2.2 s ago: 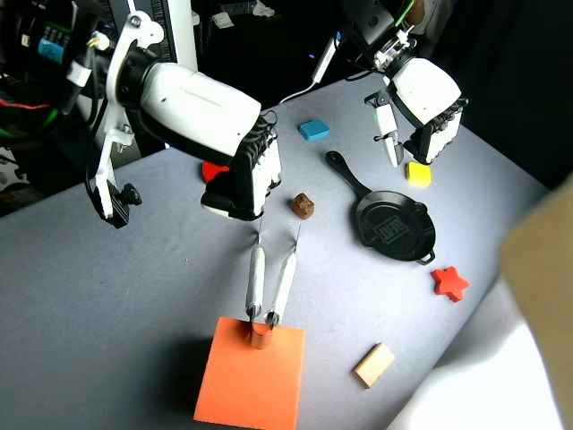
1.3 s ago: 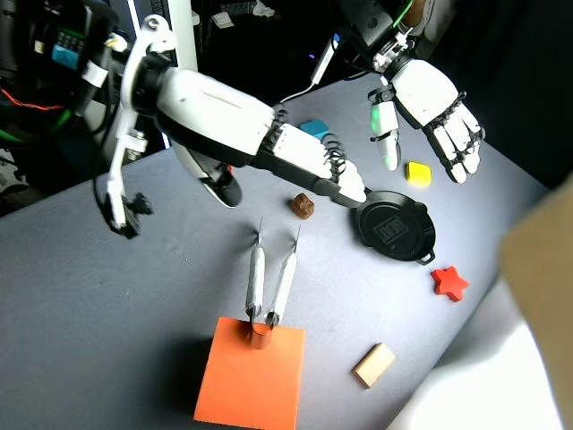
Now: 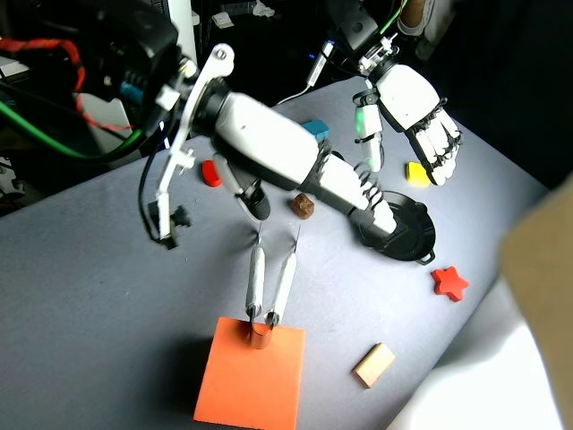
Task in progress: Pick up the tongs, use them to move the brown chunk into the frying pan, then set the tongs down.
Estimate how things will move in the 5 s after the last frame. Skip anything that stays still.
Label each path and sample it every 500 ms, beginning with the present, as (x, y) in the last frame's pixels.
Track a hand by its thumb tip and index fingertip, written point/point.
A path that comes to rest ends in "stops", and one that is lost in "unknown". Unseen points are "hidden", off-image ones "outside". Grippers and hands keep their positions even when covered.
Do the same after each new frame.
left robot hand: (261, 213)/(388, 221) (259, 202)/(390, 203) (254, 205)/(386, 217) (252, 242)/(377, 275) (239, 253)/(357, 293) (232, 255)/(345, 298) (233, 257)/(348, 298) (235, 258)/(354, 297) (237, 267)/(349, 303) (238, 276)/(344, 310) (239, 284)/(336, 317)
right robot hand: (375, 168)/(438, 181) (373, 168)/(434, 185) (367, 168)/(428, 189) (372, 169)/(432, 185) (370, 168)/(431, 185) (370, 169)/(430, 187) (370, 169)/(430, 187) (370, 169)/(431, 187) (369, 169)/(432, 186) stops

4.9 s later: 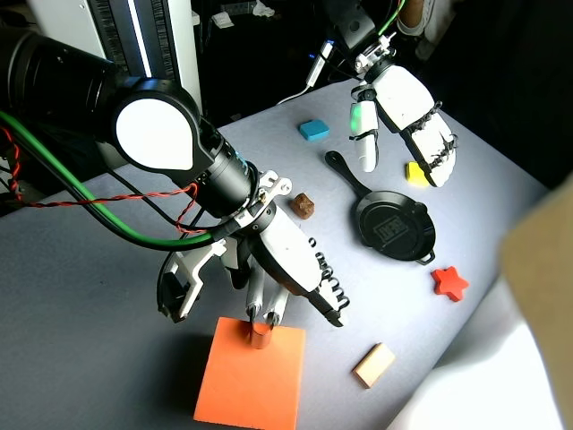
metal tongs with white grips: (269, 286) (269, 285) (266, 284) (263, 278) (256, 250) (252, 229) (258, 218) (269, 214) (273, 217) (272, 222) (269, 225)
left robot hand: (239, 283)/(340, 315) (240, 284)/(319, 320) (242, 282)/(300, 314) (239, 277)/(290, 310) (232, 249)/(285, 290) (229, 225)/(278, 273) (236, 213)/(282, 263) (249, 210)/(294, 258) (255, 214)/(298, 258) (255, 219)/(297, 261) (252, 221)/(293, 263)

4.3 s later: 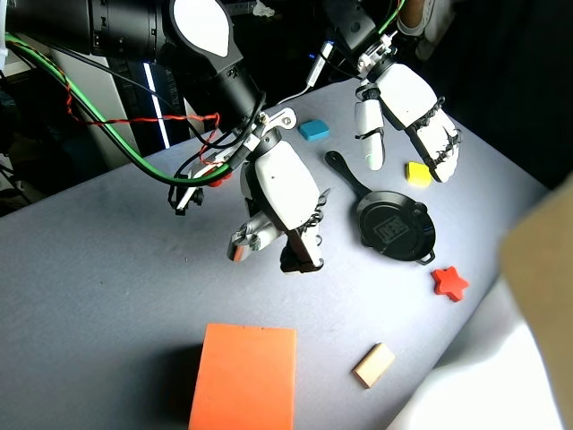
metal tongs with white grips: (273, 221) (270, 224) (268, 226) (267, 226) (269, 222) (271, 219) (270, 219) (269, 221) (273, 220) (291, 221) (333, 224)
left robot hand: (256, 218)/(298, 260) (253, 220)/(295, 262) (250, 222)/(291, 264) (249, 223)/(290, 264) (252, 219)/(293, 259) (254, 216)/(294, 257) (253, 216)/(289, 256) (252, 216)/(278, 251) (253, 216)/(273, 247) (270, 216)/(287, 251) (306, 224)/(324, 256)
right robot hand: (375, 167)/(441, 179) (374, 167)/(440, 180) (374, 167)/(439, 180) (372, 167)/(437, 180) (371, 166)/(435, 180) (369, 165)/(434, 180) (368, 164)/(434, 179) (369, 164)/(435, 178) (369, 164)/(435, 178) (369, 164)/(435, 178) (393, 161)/(457, 168)

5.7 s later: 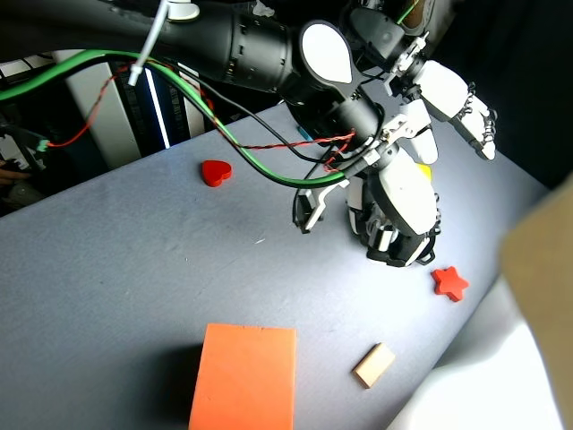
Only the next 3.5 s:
metal tongs with white grips: (393, 224) (391, 227) (385, 227) (351, 230) (302, 239) (289, 240) (276, 242) (266, 243)
left robot hand: (360, 232)/(381, 250) (360, 233)/(388, 254) (357, 230)/(396, 258) (321, 225)/(368, 269) (269, 232)/(329, 276) (261, 238)/(323, 278) (254, 245)/(317, 281) (248, 250)/(312, 283)
right robot hand: (430, 159)/(487, 157) (437, 159)/(493, 154) (436, 159)/(493, 155) (423, 163)/(482, 163) (389, 171)/(454, 181) (372, 172)/(438, 185) (355, 172)/(422, 189) (342, 173)/(410, 193)

